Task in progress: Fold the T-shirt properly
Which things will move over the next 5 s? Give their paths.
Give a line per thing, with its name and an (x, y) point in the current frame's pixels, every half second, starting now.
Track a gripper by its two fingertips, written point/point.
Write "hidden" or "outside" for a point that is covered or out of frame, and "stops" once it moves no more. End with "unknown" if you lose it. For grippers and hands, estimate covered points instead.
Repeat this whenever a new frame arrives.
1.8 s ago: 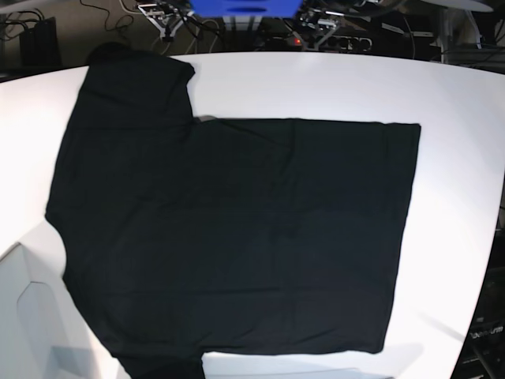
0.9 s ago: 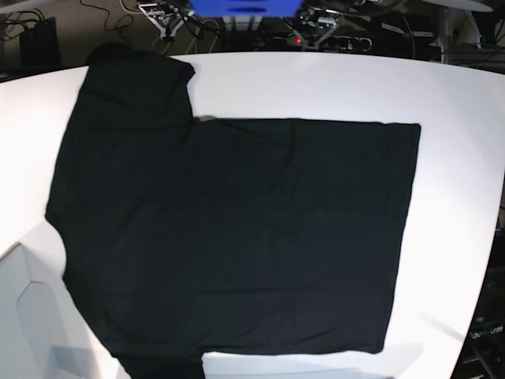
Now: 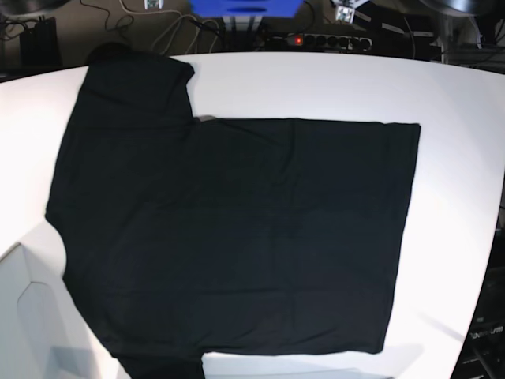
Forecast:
robot's left gripper: (336, 1)/(336, 1) (355, 22)/(355, 22) (390, 57)/(390, 57) (440, 109)/(419, 113) (431, 126)/(410, 134) (422, 130)/(410, 135) (415, 130)/(414, 130) (414, 127)/(413, 127) (414, 127)/(413, 127) (413, 125)/(412, 125) (417, 131)/(417, 131)
robot's right gripper: outside (141, 10)/(140, 10) (110, 48)/(109, 48) (120, 73)/(99, 74) (119, 76)/(99, 78) (119, 76)/(98, 78) (108, 78)/(85, 79) (100, 95)/(76, 94) (100, 93)/(81, 94) (91, 91)/(90, 92) (82, 105)/(80, 105)

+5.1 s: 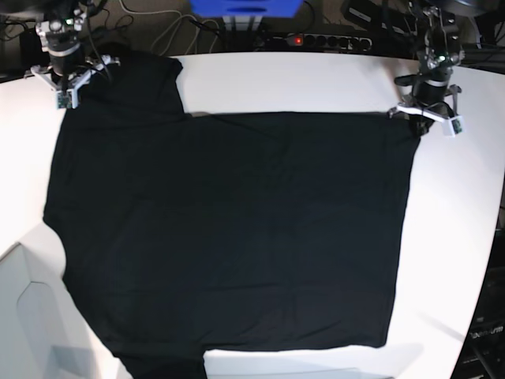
black T-shirt: (219, 219) (219, 219) (219, 219) (219, 219) (219, 221) (220, 235) (226, 259) (227, 270) stops
robot's left gripper: (418, 131)/(417, 131) (417, 128)/(416, 129) (417, 129)/(416, 129) (417, 129)/(416, 129) (424, 134)/(423, 134) (429, 167)/(428, 167) (435, 206)/(434, 206) (417, 236)/(417, 237) (418, 245)/(418, 245) (419, 247)/(418, 248) (421, 253)/(420, 254)
robot's right gripper: (81, 100)/(80, 100) (92, 107)/(67, 109) (94, 100)/(70, 102) (96, 102)/(94, 102) (77, 121)/(76, 121) (72, 159)/(71, 159) (80, 221)/(79, 221) (81, 254)/(80, 254) (93, 265)/(92, 265) (95, 267)/(94, 267) (104, 280)/(103, 280)

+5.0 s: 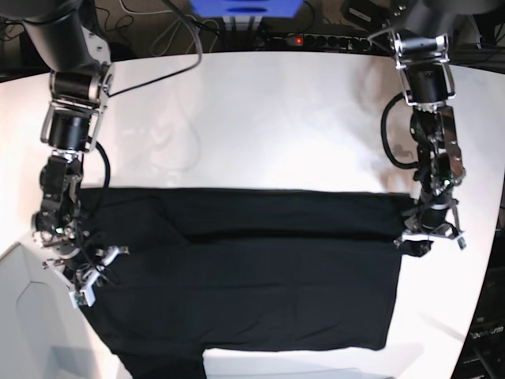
black T-shirt: (227, 271) (227, 271) (227, 271) (227, 271) (227, 271) (227, 271) (226, 268) (227, 271) (230, 277) (228, 254) (223, 217)
robot's left gripper: (421, 254)/(420, 254) (421, 243)/(401, 256) (412, 207)/(393, 218) (420, 198)/(403, 212) (401, 206)/(400, 207) (401, 205)/(400, 206) (402, 200)/(401, 200) (420, 205)/(419, 205) (426, 225)/(424, 226) (418, 185)/(417, 186) (407, 137)/(406, 138)
robot's right gripper: (104, 280)/(103, 280) (105, 270)/(87, 273) (95, 237)/(75, 240) (78, 234)/(59, 236) (59, 222)/(40, 222) (66, 201)/(48, 201) (63, 201)/(60, 201) (39, 229)/(36, 229) (39, 271)/(36, 272) (48, 217)/(46, 218) (37, 148)/(34, 149)

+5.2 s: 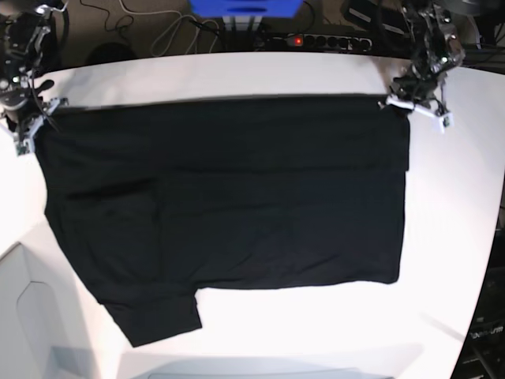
black T-shirt: (221, 202) (223, 182) (223, 173) (223, 172) (223, 172) (223, 172) (223, 172) (223, 172) (223, 172) (223, 171) (223, 158)
robot's left gripper: (402, 114)/(401, 115) (416, 95)/(415, 95) (415, 88)/(414, 89) (434, 95)/(417, 103) (453, 190)/(436, 205) (433, 243)/(414, 257) (416, 235)/(396, 247) (407, 237)/(386, 245) (397, 238)/(396, 239) (393, 248)/(392, 249) (416, 224)/(415, 224)
robot's right gripper: (36, 132)/(34, 133) (37, 117)/(34, 118) (40, 101)/(38, 102) (35, 120)/(14, 124) (70, 231)/(49, 233) (87, 269)/(71, 265) (94, 258)/(77, 256) (93, 252)/(82, 251) (89, 252)/(87, 252) (83, 264)/(81, 264) (61, 241)/(59, 241)

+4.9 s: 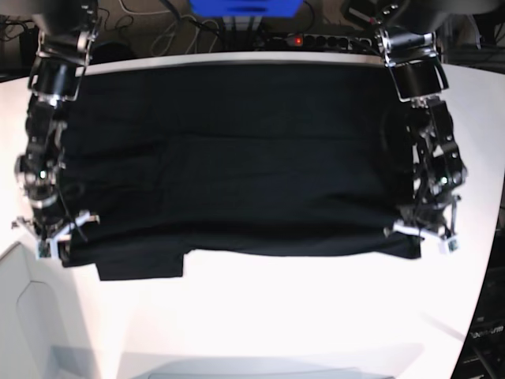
black T-shirt: (223, 163) (219, 139) stops
robot's left gripper: (417, 238)/(416, 238) (406, 183)/(405, 183) (411, 176)/(402, 180) (421, 192)/(402, 201) (415, 187)/(397, 196) (406, 197)/(405, 198) (411, 202)/(410, 202) (423, 207)/(422, 207) (422, 206)/(420, 207) (419, 196)/(418, 196) (419, 195)/(418, 195)
robot's right gripper: (66, 257)/(64, 257) (59, 202)/(57, 203) (73, 199)/(57, 201) (78, 201)/(58, 204) (77, 208)/(57, 211) (76, 212)/(56, 215) (74, 228)/(55, 230) (94, 222)/(72, 226) (96, 210)/(76, 215) (97, 213)/(95, 214) (79, 235)/(78, 236)

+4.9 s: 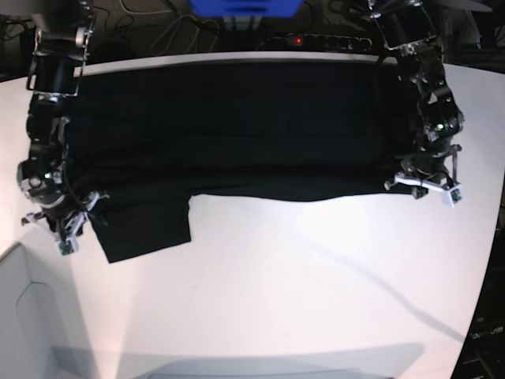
black T-shirt: (222, 139) (222, 139) (222, 139) (222, 139) (224, 140) (226, 134) (227, 128) (226, 123) (223, 119) (222, 117) (220, 116)
robot's left gripper: (419, 195)/(418, 196) (419, 193)/(418, 194) (419, 194)/(418, 194) (419, 193)/(418, 194) (424, 204)/(423, 205) (427, 196)/(425, 196) (438, 184)/(437, 185) (427, 142)/(426, 143) (409, 119)/(408, 119) (411, 125)/(410, 126) (408, 125)/(407, 125)
robot's right gripper: (81, 231)/(80, 231) (95, 220)/(78, 224) (98, 207)/(80, 211) (99, 206)/(98, 206) (75, 231)/(73, 232) (58, 218)/(56, 219) (53, 180)/(51, 180) (56, 156)/(54, 156) (60, 133)/(58, 134) (62, 119)/(60, 120) (68, 113)/(54, 119)

